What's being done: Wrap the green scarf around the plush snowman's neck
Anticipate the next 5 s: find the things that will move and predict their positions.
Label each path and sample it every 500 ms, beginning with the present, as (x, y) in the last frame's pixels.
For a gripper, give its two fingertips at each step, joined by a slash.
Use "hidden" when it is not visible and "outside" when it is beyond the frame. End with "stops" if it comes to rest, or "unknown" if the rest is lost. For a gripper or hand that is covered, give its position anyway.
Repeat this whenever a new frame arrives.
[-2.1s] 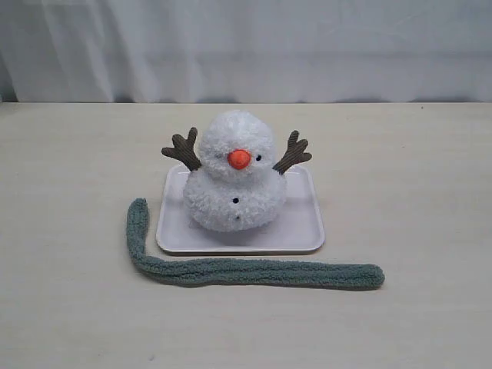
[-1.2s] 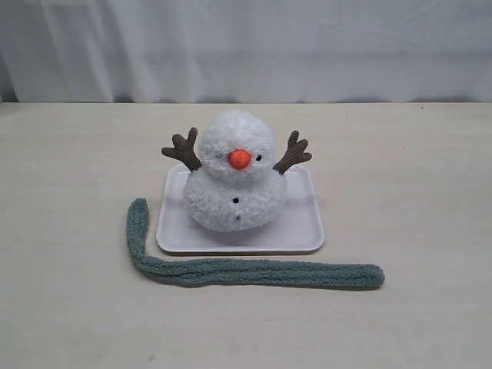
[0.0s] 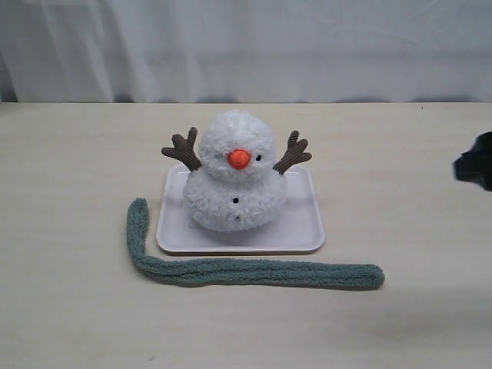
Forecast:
green scarf: (234, 265) (234, 265) (234, 265) (234, 265) (234, 265) (235, 264) (243, 262) (234, 215) (225, 169) (192, 152) (181, 137)
robot's right gripper: (456, 168)/outside (354, 269)/(382, 228) (330, 297)/(346, 252) (319, 285)/(334, 240) (324, 282)/(334, 236) (328, 284)/(332, 238) (340, 270)/(340, 266) (320, 233)/(320, 229) (271, 115)/(272, 109) (204, 33)/(206, 27) (230, 40)/(232, 36)

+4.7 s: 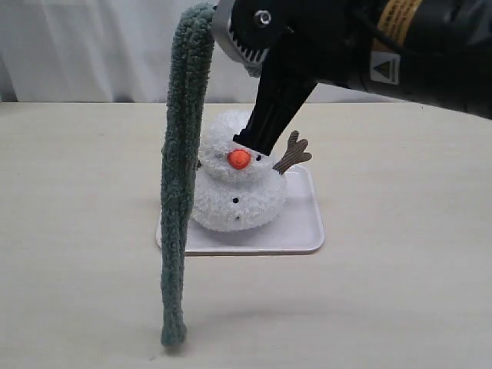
green scarf: (183, 150) (180, 128) (186, 123) (210, 143) (224, 158) (222, 164) (220, 171) stops
robot's right gripper: (215, 25)/(217, 19) (229, 31)/(231, 27) (220, 5)/(223, 2) (290, 79)/(292, 77) (305, 136)/(307, 135) (279, 181)/(281, 180) (272, 185)/(300, 169) (268, 104)/(302, 95) (238, 79)/(263, 73) (217, 103)/(235, 99) (205, 127)/(208, 126)

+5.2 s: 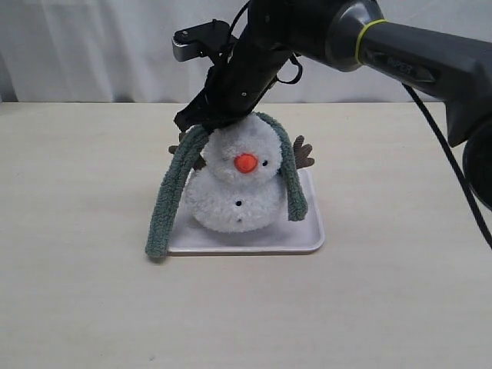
green scarf: (219, 174) (219, 171) (219, 171) (221, 169) (223, 167) (238, 162) (240, 163) (234, 170) (232, 175) stops
robot's right gripper: (207, 128)/(209, 127) (217, 107)/(230, 101) (271, 129)/(295, 118) (275, 185)/(307, 166) (286, 175)/(288, 173) (319, 143)/(322, 142) (335, 168)/(338, 167) (296, 190)/(299, 189) (277, 217)/(280, 216) (260, 233)/(287, 223) (255, 227)/(281, 220)

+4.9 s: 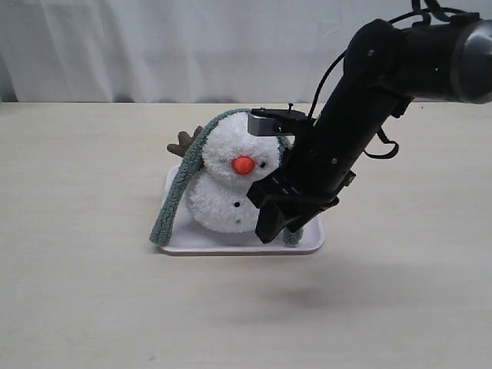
green scarf: (231, 172) (231, 172) (231, 172) (231, 172) (233, 177) (235, 183) (232, 175) stops
robot's right gripper: (258, 235)/(287, 227) (197, 158)/(200, 156) (227, 97)/(230, 95) (204, 113)/(206, 111) (220, 125)/(223, 123) (212, 145)/(215, 144) (210, 111)/(213, 109) (281, 120)/(292, 116) (278, 149)/(289, 146) (272, 124)/(282, 120) (281, 138)/(283, 137)

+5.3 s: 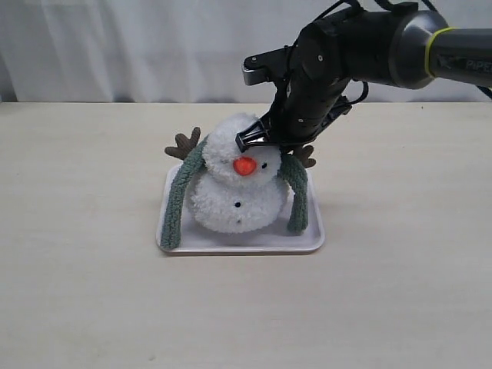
green scarf: (233, 181) (235, 182) (236, 183) (236, 182) (236, 182) (235, 182) (235, 188) (230, 190) (225, 191) (224, 192) (231, 192)
robot's right gripper: (277, 149)/(280, 148) (283, 146)/(286, 145) (287, 171)/(290, 170) (287, 156)/(290, 155) (285, 201)/(315, 182) (281, 202)/(299, 188) (296, 211)/(299, 209) (262, 214)/(267, 212) (241, 220)/(265, 216) (237, 253)/(261, 248) (225, 282)/(248, 277)

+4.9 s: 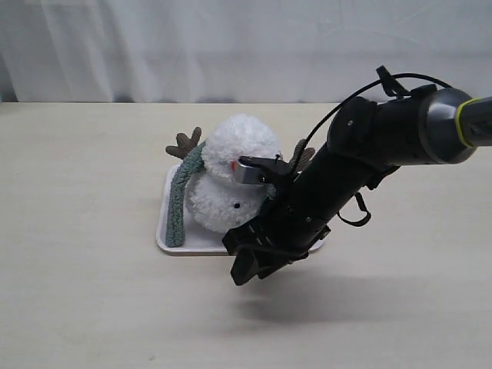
robot's right gripper: (233, 277)/(257, 272) (154, 325)/(177, 311) (129, 231)/(159, 208) (175, 129)/(201, 102) (185, 117)/(216, 93) (57, 142)/(99, 132) (138, 224)/(173, 208) (149, 243)/(187, 225) (150, 238)/(187, 222) (144, 234)/(180, 218) (159, 237)/(180, 226)

